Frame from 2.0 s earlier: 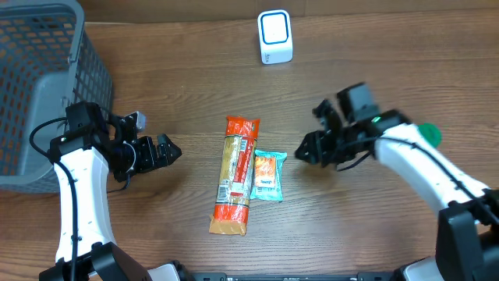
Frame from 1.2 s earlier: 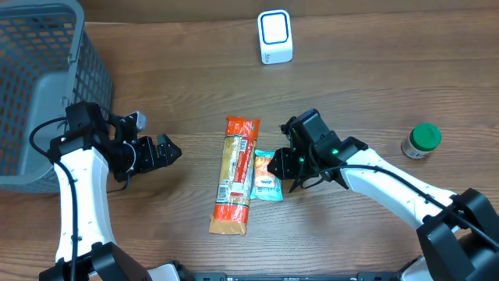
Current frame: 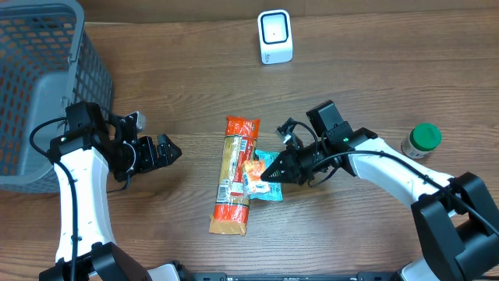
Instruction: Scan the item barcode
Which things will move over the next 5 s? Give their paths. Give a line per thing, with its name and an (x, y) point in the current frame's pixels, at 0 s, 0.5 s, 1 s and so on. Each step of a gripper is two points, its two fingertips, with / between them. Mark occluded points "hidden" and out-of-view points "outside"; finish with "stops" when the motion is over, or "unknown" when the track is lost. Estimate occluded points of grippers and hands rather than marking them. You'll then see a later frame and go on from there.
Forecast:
small orange packet: (257, 176) (255, 177) (262, 140) (254, 128) (255, 117) (263, 93) (278, 82) (280, 74) (279, 84) (293, 107) (314, 82)
robot's right gripper: (264, 180)/(264, 180) (264, 179)/(264, 179) (278, 140)/(278, 140) (258, 125)/(258, 125) (266, 118)/(266, 118) (270, 97)/(270, 97) (287, 89)/(287, 89) (297, 80)/(297, 80) (283, 91)/(283, 91) (301, 137)/(301, 137) (324, 83)/(324, 83)

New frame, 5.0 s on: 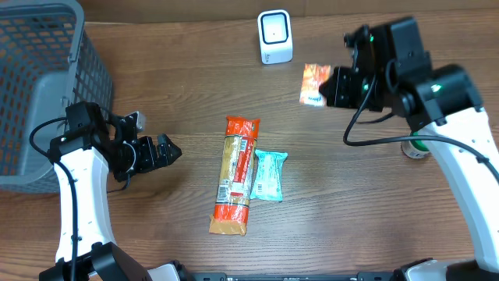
small orange packet: (315, 85) (300, 45) (289, 32) hidden (277, 16) hidden (284, 9) hidden hidden (401, 121) (398, 123)
robot's right gripper: (323, 87)/(323, 87) (302, 43)/(302, 43) (296, 29)/(296, 29) (286, 26)/(286, 26) (282, 21)/(282, 21) (278, 21)/(278, 21) (289, 10)/(289, 10) (325, 30)/(325, 30) (394, 89)/(394, 89) (403, 117)/(410, 118) (388, 112)/(397, 113)

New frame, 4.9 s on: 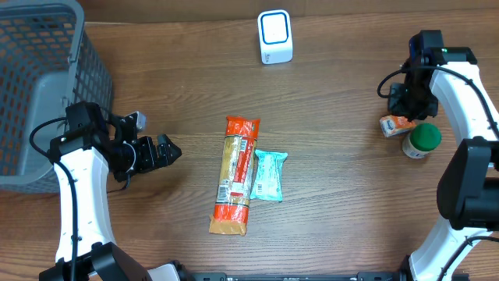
teal packet: (268, 176) (268, 176) (268, 176) (268, 176) (268, 176) (266, 175) (275, 175) (306, 170) (287, 175) stops
robot's right gripper: (394, 114)/(404, 115) (355, 129)/(359, 130) (288, 161)/(310, 160) (272, 170)/(298, 170) (267, 179)/(282, 179) (274, 177)/(275, 177) (282, 179)/(282, 179) (310, 177)/(310, 177) (297, 162)/(316, 163) (289, 169)/(289, 169) (279, 176)/(279, 176)

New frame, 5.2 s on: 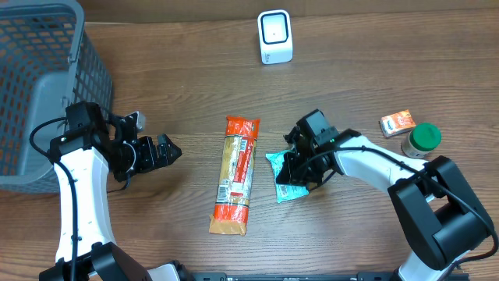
robot's right gripper: (278, 182)/(278, 182) (273, 188)/(273, 188) (262, 182)/(262, 182) (274, 193)/(274, 193) (273, 197)/(273, 197) (268, 169)/(273, 170) (300, 163)/(316, 160) (305, 180)/(321, 177) (292, 175)/(311, 171) (289, 172)/(312, 167) (276, 183)/(296, 177)

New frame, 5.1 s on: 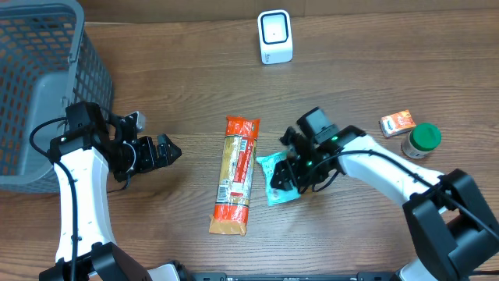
teal packet: (278, 178) (273, 180) (273, 180) (273, 180) (273, 180) (276, 179) (292, 171) (292, 171) (294, 170) stops
robot's right gripper: (273, 186)/(293, 181) (266, 209)/(287, 204) (273, 172)/(297, 161) (275, 160)/(297, 146) (277, 166)/(295, 150) (283, 172)/(298, 157) (298, 165)/(325, 151) (295, 171)/(322, 155) (303, 168)/(307, 166) (291, 160)/(313, 148) (298, 158)/(313, 149)

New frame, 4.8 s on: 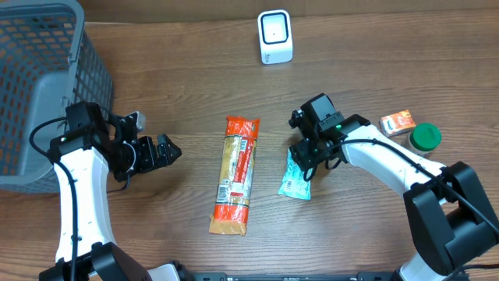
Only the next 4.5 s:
teal packet: (297, 173) (296, 172) (292, 147) (299, 134) (292, 64) hidden (282, 7) (282, 10) stops
robot's right gripper: (296, 160)/(315, 148) (305, 157)/(305, 156) (303, 126)/(303, 126) (311, 114)/(311, 114) (304, 23)/(304, 23) outside outside (276, 0)/(276, 0) (273, 6)/(273, 6) (272, 4)/(272, 4)

